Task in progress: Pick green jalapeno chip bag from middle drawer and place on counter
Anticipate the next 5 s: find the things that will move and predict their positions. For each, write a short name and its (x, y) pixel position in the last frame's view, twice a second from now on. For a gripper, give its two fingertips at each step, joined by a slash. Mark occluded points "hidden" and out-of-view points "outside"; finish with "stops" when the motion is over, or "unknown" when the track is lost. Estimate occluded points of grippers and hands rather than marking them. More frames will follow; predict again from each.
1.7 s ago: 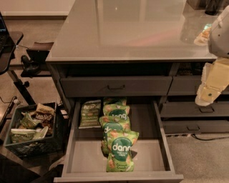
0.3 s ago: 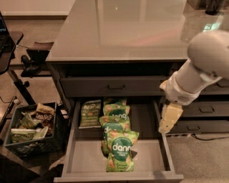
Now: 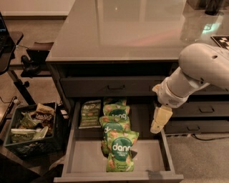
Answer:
robot gripper: (153, 132)/(153, 89) (149, 133)/(150, 91) (135, 133)/(138, 92) (122, 128)/(126, 90) (112, 127)/(117, 90) (105, 127)/(110, 91) (98, 128)/(103, 91) (92, 126)/(98, 92) (89, 127)/(96, 93) (88, 127)/(96, 94) (88, 128)/(95, 95)

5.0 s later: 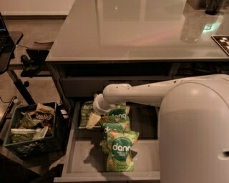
robot gripper: (88, 128)/(95, 95) (88, 129)/(94, 97) (88, 129)/(94, 99) (88, 129)/(94, 100) (88, 130)/(94, 102) (87, 130)/(93, 102) (87, 130)/(93, 103) (86, 131)/(92, 103) (87, 131)/(92, 104) (87, 129)/(92, 106) (88, 128)/(91, 109)

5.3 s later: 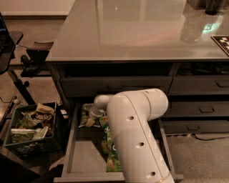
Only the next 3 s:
robot gripper: (88, 126)/(91, 111) (88, 124)/(90, 114) (88, 124)/(90, 115) (89, 126)/(91, 116) (89, 128)/(92, 116) (89, 126)/(92, 112) (87, 124)/(89, 109)

